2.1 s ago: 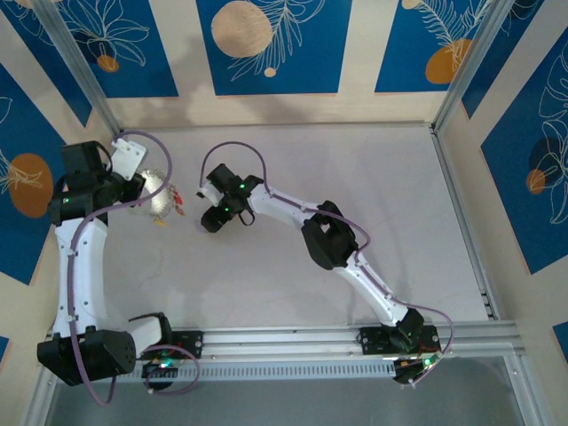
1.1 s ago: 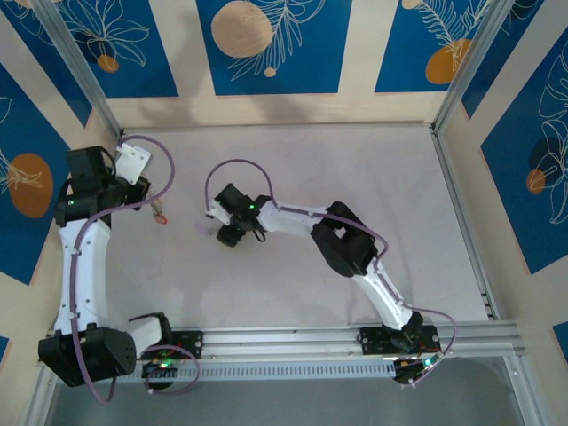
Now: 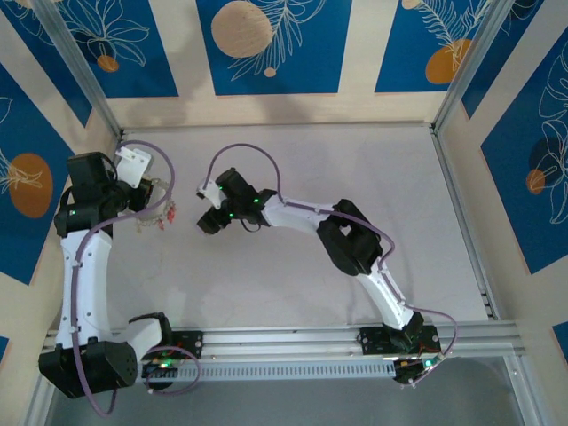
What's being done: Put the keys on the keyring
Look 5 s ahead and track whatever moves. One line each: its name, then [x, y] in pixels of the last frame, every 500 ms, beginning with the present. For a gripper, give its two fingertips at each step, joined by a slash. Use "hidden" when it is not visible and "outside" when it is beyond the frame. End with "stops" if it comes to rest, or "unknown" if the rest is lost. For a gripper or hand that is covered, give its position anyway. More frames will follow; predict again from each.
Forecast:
metal keyring disc with tagged keys: [155, 202] [156, 203] [165, 207] [185, 215] [190, 230] [194, 236] [197, 235] [196, 235] [226, 244] [244, 247] [256, 249]
key with purple tag: [207, 229] hidden hidden [257, 246] [257, 246] [257, 246] [257, 246] [257, 246] hidden hidden hidden
robot's left gripper: [146, 181]/[146, 181] [146, 182]/[146, 182] [147, 182]/[147, 182] [167, 188]/[167, 188] [183, 211]/[183, 211] [183, 213]/[183, 213] [183, 213]/[183, 213] [183, 214]/[183, 214] [214, 222]/[214, 222] [251, 238]/[251, 238] [269, 236]/[269, 236]
robot's right gripper: [201, 222]/[214, 205] [205, 232]/[216, 216] [226, 234]/[235, 220] [286, 240]/[299, 233] [261, 239]/[270, 237] [265, 246]/[274, 245] [260, 245]/[267, 244] [262, 246]/[264, 246] [272, 242]/[273, 242] [282, 234]/[282, 233] [275, 237]/[276, 236]

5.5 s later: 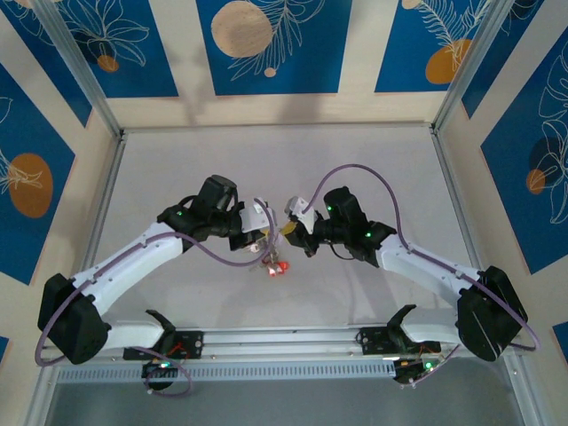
metal keyring disc with tagged keys: [269, 251] [269, 250] [269, 249] [269, 247] [274, 246] [278, 247] [281, 250] stops
robot's left gripper: [267, 231]/[267, 231] [268, 230]/[268, 230] [270, 229]/[270, 229] [270, 228]/[270, 228] [274, 225]/[274, 225] [277, 229]/[277, 229] [280, 231]/[280, 231] [281, 233]/[281, 233] stops
robot's right gripper: [282, 233]/[282, 232] [279, 234]/[279, 234] [276, 232]/[276, 231] [276, 229]/[276, 229] [279, 225]/[280, 224] [285, 227]/[287, 221] [289, 231]/[292, 222] [288, 232]/[290, 223] [288, 236]/[289, 227] [287, 243]/[288, 234] [286, 239]/[286, 235]

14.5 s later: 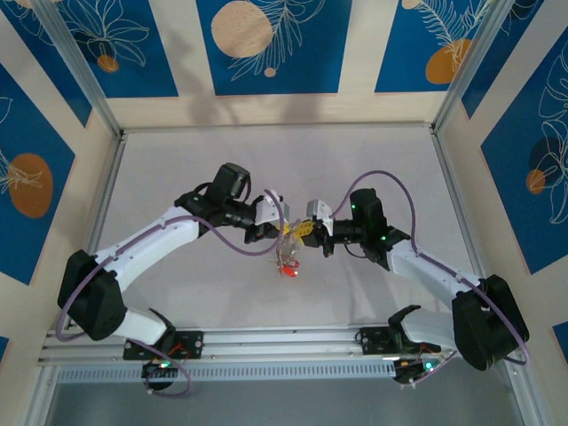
robot's left gripper: [288, 230]/[288, 230] [294, 228]/[294, 228] [295, 229]/[295, 229] [292, 226]/[292, 226] [288, 226]/[288, 230] [290, 228]/[290, 231] [291, 231]/[291, 231] [293, 228]/[293, 228] [294, 227]/[294, 227] [293, 223]/[293, 223] [296, 220]/[296, 220]
robot's right gripper: [294, 233]/[294, 232] [293, 232]/[294, 229] [296, 231]/[296, 229] [297, 228]/[298, 228] [297, 231]/[297, 231] [295, 232]/[295, 231] [295, 231]/[297, 223] [296, 231]/[298, 225] [294, 233]/[296, 225] [299, 235]/[303, 223] [301, 225]/[301, 225]

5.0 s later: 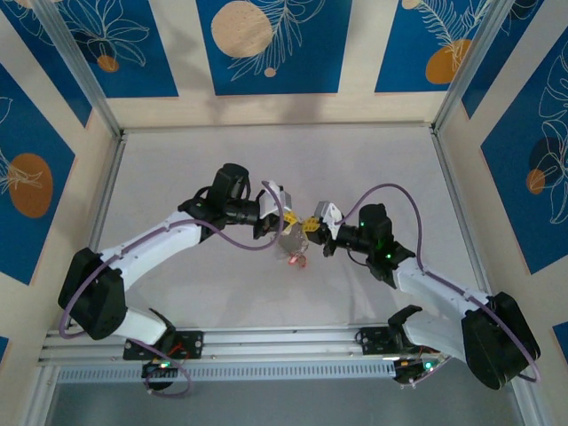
metal keyring disc with tagged keys: [293, 241] [286, 243] [289, 247] [292, 250] [290, 251] [291, 248] [288, 247] [285, 250] stops
key with purple tag: [302, 223] [302, 224] [301, 225] [301, 227] [297, 225] [294, 225] [292, 220] [291, 220] [290, 219] stops
robot's left gripper: [296, 220]/[296, 220] [297, 222]/[297, 222] [293, 229]/[293, 229] [290, 230]/[290, 230] [291, 229]/[291, 229] [285, 217]/[285, 225] [270, 188]/[276, 199] [282, 190]/[288, 196] [289, 204]/[294, 205] [297, 215]/[297, 214] [296, 211]/[296, 211]
robot's right gripper: [301, 225]/[301, 225] [298, 227]/[299, 227] [303, 228]/[303, 227] [304, 229]/[304, 229] [298, 224]/[298, 224] [298, 221]/[299, 220] [297, 217]/[297, 217] [294, 221]/[293, 221] [291, 223]/[291, 223] [290, 223]/[289, 223] [292, 222]/[289, 218]

